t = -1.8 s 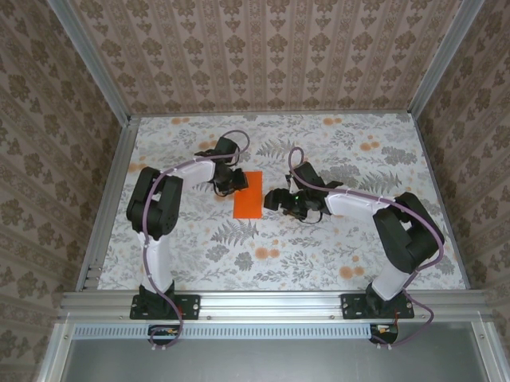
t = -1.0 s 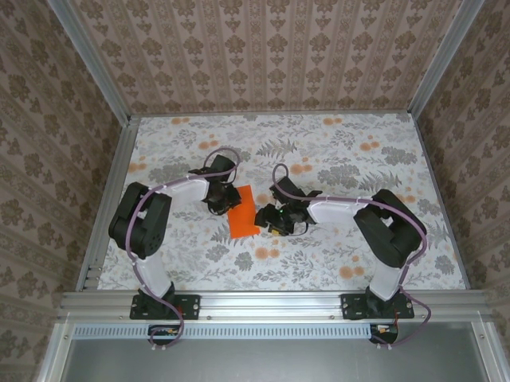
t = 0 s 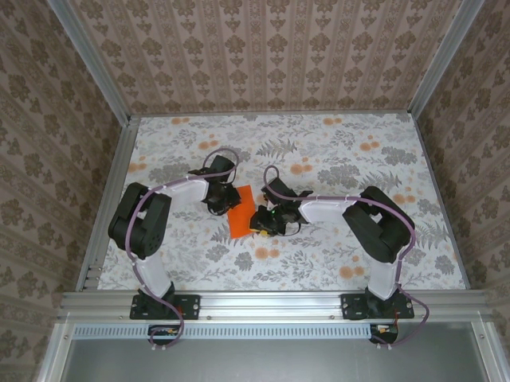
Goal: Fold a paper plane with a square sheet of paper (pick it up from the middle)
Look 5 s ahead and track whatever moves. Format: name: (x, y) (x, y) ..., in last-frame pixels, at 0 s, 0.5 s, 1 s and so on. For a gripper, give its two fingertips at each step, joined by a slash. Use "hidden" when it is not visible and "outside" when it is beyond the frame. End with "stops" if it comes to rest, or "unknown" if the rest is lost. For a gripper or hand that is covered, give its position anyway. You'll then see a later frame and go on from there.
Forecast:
orange paper sheet: (241, 212) (241, 212) (245, 211) (248, 210) (265, 211) (270, 213) (270, 213) (269, 211) stops
robot's left gripper: (231, 208)/(235, 205) (231, 208)/(235, 205) (231, 208)/(235, 205) (233, 207)/(239, 204) (257, 202)/(263, 200) (259, 207)/(262, 206) (259, 206)/(263, 204) (256, 199)/(259, 198) stops
robot's right gripper: (251, 229)/(257, 232) (249, 224)/(255, 228) (244, 218)/(250, 222) (258, 225)/(258, 225) (281, 224)/(281, 224) (283, 227)/(285, 228) (285, 227)/(285, 227) (285, 227)/(285, 227) (272, 217)/(272, 217) (267, 217)/(267, 217) (266, 217)/(266, 217)

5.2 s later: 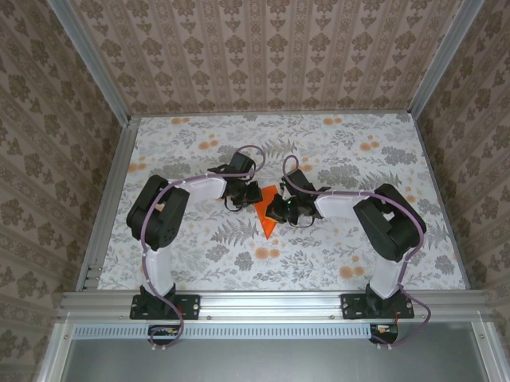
robot's left gripper: (256, 201)/(259, 201) (257, 202)/(259, 201) (257, 202)/(259, 201) (257, 202)/(259, 201) (257, 202)/(259, 201) (257, 202)/(260, 201) (257, 202)/(260, 201) (248, 196)/(252, 194) (237, 204)/(240, 202) (241, 208)/(245, 206) (251, 214)/(253, 213)

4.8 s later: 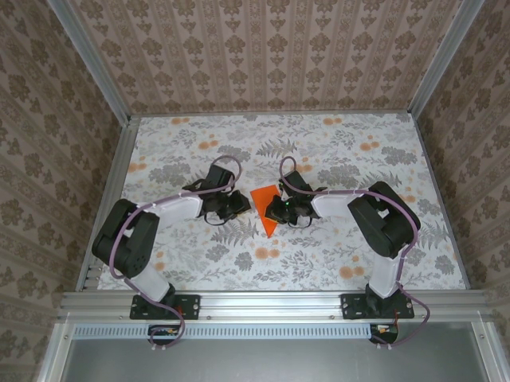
robot's left gripper: (245, 211)/(248, 209) (259, 217)/(260, 217) (262, 213)/(262, 213) (260, 216)/(260, 216) stops
robot's right gripper: (267, 216)/(268, 217) (267, 217)/(267, 217) (267, 217)/(267, 217) (267, 217)/(267, 217) (267, 221)/(267, 221) (267, 231)/(267, 231) (268, 233)/(268, 233) (267, 234)/(267, 234) (267, 238)/(267, 238) (267, 225)/(267, 225) (272, 224)/(272, 224)

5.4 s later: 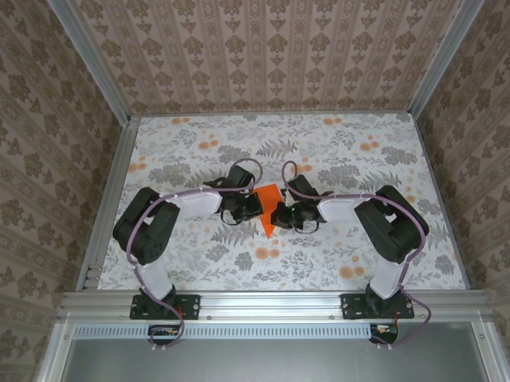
robot's left gripper: (258, 214)/(260, 213) (256, 225)/(258, 224) (263, 228)/(263, 228) (264, 228)/(264, 228) (264, 229)/(264, 229) (264, 229)/(264, 229) (264, 229)/(264, 229) (264, 229)/(264, 229) (265, 229)/(265, 229) (260, 228)/(264, 227) (265, 219)/(266, 218)
robot's right gripper: (272, 223)/(272, 223) (269, 222)/(269, 222) (269, 221)/(269, 221) (268, 221)/(268, 221) (274, 211)/(274, 211) (277, 206)/(277, 206) (269, 219)/(269, 219) (272, 218)/(272, 218) (284, 204)/(284, 204) (292, 190)/(299, 193) (288, 200)/(298, 206)

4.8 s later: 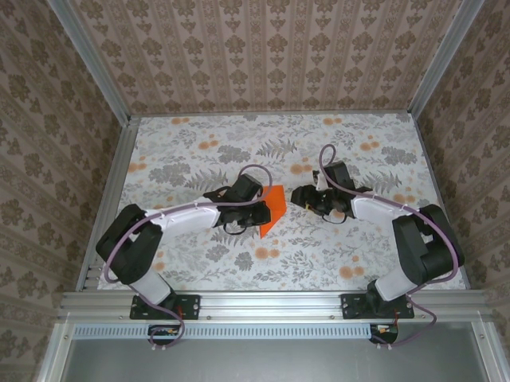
orange paper sheet: (272, 207) (272, 207) (272, 207) (271, 206) (279, 192) (279, 196) (278, 200) (278, 203) (279, 203) (281, 204) (283, 206)
robot's left gripper: (265, 219)/(268, 218) (261, 217)/(262, 216) (260, 218)/(260, 218) (257, 219)/(257, 219) (235, 202)/(253, 198) (224, 193)/(249, 191) (231, 197)/(256, 207) (249, 198)/(266, 214) (263, 201)/(271, 213) (269, 205)/(271, 208) (268, 213)/(269, 214)
robot's right gripper: (291, 200)/(302, 205) (283, 206)/(292, 212) (276, 209)/(284, 213) (275, 211)/(276, 212) (281, 194)/(281, 194) (280, 191)/(280, 191) (278, 196)/(278, 196) (279, 199)/(279, 199) (279, 203)/(279, 203) (279, 201)/(279, 203) (288, 190)/(297, 199)

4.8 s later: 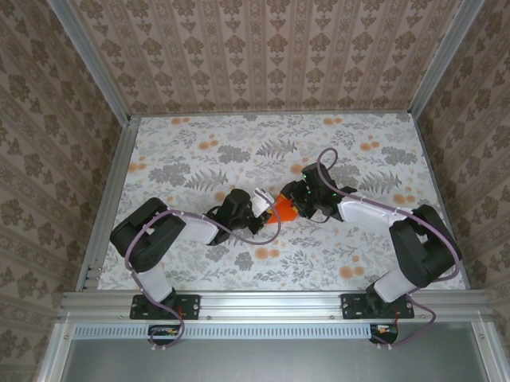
robot's right gripper: (283, 194)/(291, 205) (286, 196)/(296, 203) (279, 205)/(288, 211) (274, 200)/(283, 205) (276, 204)/(285, 208) stops

